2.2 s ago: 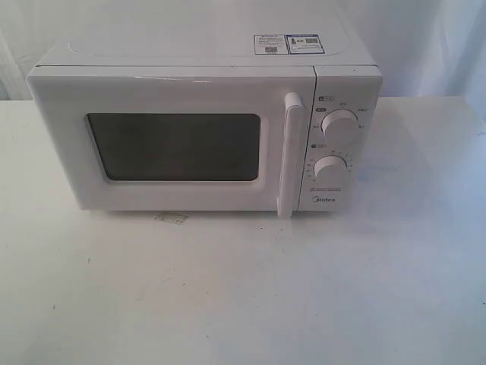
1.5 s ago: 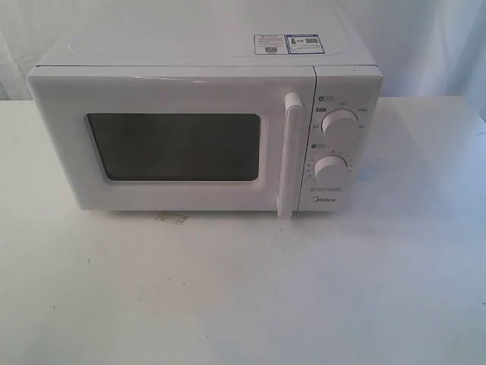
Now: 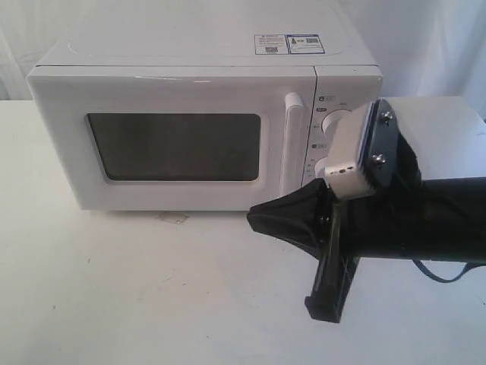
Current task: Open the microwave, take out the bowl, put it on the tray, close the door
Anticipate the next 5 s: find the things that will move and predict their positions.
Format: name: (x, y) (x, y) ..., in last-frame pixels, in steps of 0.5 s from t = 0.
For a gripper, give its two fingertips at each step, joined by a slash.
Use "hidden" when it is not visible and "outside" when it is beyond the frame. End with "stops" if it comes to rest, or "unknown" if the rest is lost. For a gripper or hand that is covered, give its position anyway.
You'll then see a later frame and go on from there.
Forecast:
right gripper: (248, 221)/(251, 211) (293, 170)/(295, 162) (270, 176)/(301, 145) (276, 151)/(305, 124) (288, 157)/(307, 134) (276, 146)/(302, 122) (265, 144)/(297, 120) (261, 142)/(293, 120) (258, 142)/(291, 121) (254, 142)/(289, 122) (251, 140)/(285, 123)

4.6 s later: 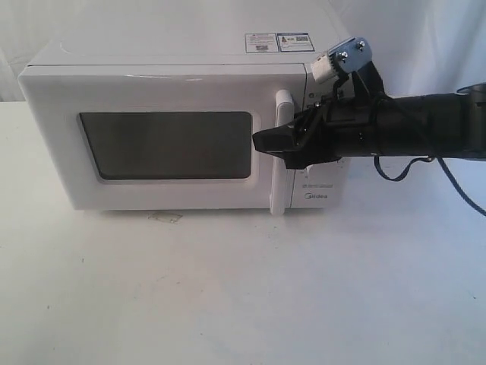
white microwave door: (170, 139) (170, 139) (170, 139) (170, 139) (169, 145) (165, 156) (160, 165) (158, 170) (155, 176) (120, 200) (66, 219)
right gripper: (254, 141)/(289, 121) (251, 140)/(284, 124) (260, 131)/(284, 119) (262, 129)/(285, 119) (259, 143)/(286, 125) (250, 185)/(280, 153) (280, 191)/(305, 160) (325, 154)/(336, 143) (293, 153)/(296, 147) (218, 209)/(221, 200) (126, 295)/(128, 285)

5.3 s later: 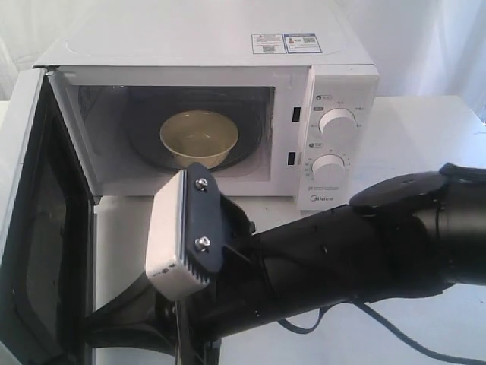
cream bowl: (199, 139) (199, 139) (199, 139) (199, 139) (199, 139) (200, 139) (200, 138) (210, 126) (200, 126) (216, 172) (332, 221)
right gripper: (82, 335)/(84, 324) (154, 280)/(157, 269) (172, 255)/(175, 240) (180, 202)/(181, 176) (190, 170)/(192, 145) (192, 162)/(195, 143) (193, 158)/(195, 146) (196, 148)/(198, 139) (185, 151)/(188, 142) (198, 201)/(202, 192) (303, 244)/(309, 236)

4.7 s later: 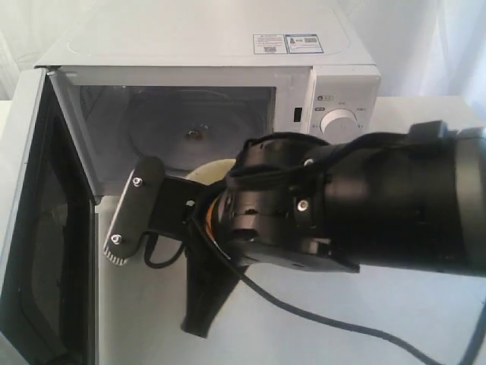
cream bowl: (226, 199) (402, 235) (429, 265) (421, 275) (419, 278) stops
right gripper: (209, 230)/(213, 221) (366, 253)/(372, 246) (389, 284)/(395, 277) (380, 289)/(387, 283) (374, 298)/(389, 281) (368, 306)/(392, 279) (357, 263)/(382, 230) (421, 155)/(432, 130) (405, 200)/(411, 179) (357, 247)/(362, 224) (245, 337)/(251, 320)

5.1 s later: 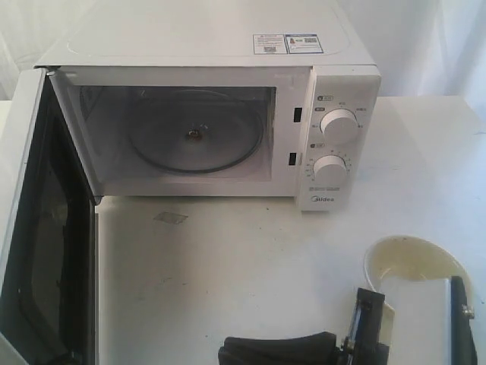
white microwave door: (46, 217) (49, 218) (50, 219) (49, 218) (55, 220) (145, 188) (175, 156) (177, 146) (178, 144) (178, 143) (178, 141)
left gripper: outside outside outside outside outside (85, 175)/(87, 165) (151, 138)/(153, 130) (146, 161)/(148, 153) (139, 185)/(140, 177) (142, 194)/(144, 184) (147, 200)/(148, 191)
right gripper: (219, 357)/(226, 342) (236, 362)/(242, 347) (244, 363)/(250, 350) (242, 363)/(248, 351) (241, 363)/(248, 352) (241, 363)/(247, 353) (240, 345)/(248, 322) (215, 222)/(224, 214) (229, 137)/(238, 134) (234, 118)/(243, 116) (234, 110)/(243, 108)

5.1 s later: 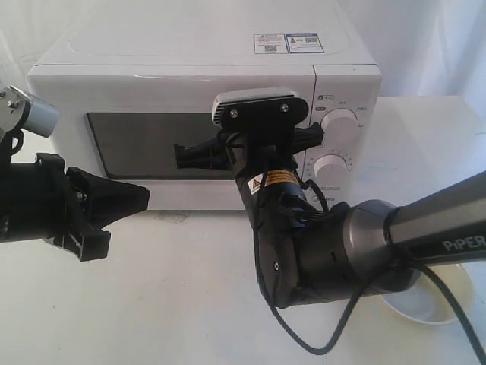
left gripper: (147, 202)/(149, 192) (152, 204)/(154, 195) (152, 202)/(153, 193) (150, 199)/(151, 190) (110, 197)/(109, 184) (31, 236)/(26, 220) outside outside outside outside outside
right gripper: (234, 108)/(243, 106) (238, 126)/(247, 124) (237, 134)/(247, 132) (236, 140)/(245, 138) stops

